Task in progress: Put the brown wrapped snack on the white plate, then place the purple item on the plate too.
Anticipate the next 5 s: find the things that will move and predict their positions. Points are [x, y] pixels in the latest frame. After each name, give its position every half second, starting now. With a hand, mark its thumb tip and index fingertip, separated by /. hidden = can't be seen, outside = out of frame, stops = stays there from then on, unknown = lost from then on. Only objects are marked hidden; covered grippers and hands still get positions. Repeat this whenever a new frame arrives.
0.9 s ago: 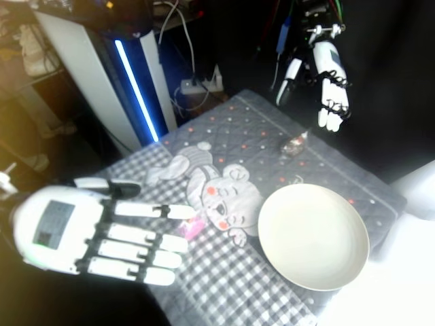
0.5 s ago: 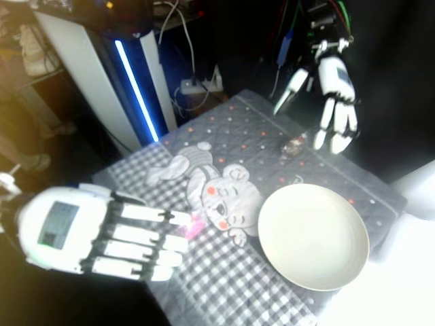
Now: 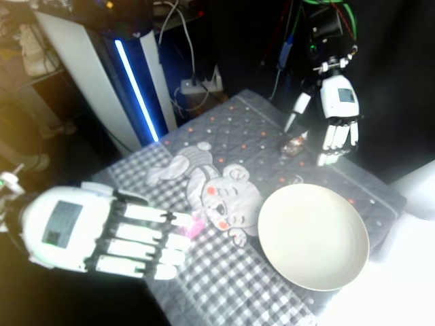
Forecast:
brown wrapped snack: [294, 146] [293, 147] [306, 152] [286, 199] [278, 217] [278, 217] [278, 217] [278, 217] [278, 217] [278, 217] hidden
left robot hand: [149, 203]/[192, 221] [150, 204]/[193, 222] [151, 211]/[193, 225] [153, 208]/[194, 221] [153, 207]/[197, 219] [152, 208]/[199, 233] [197, 194]/[242, 196] [197, 206]/[236, 205] [193, 213]/[223, 216] [191, 218]/[210, 223] [219, 207]/[265, 219]
right robot hand: [285, 132]/[319, 165] [283, 143]/[304, 166] [294, 150]/[313, 163] [286, 167]/[335, 208] [276, 146]/[333, 187] [263, 108]/[314, 138] [270, 91]/[327, 114] [267, 92]/[324, 109] [265, 92]/[322, 107] [266, 91]/[321, 106] [264, 91]/[318, 108]

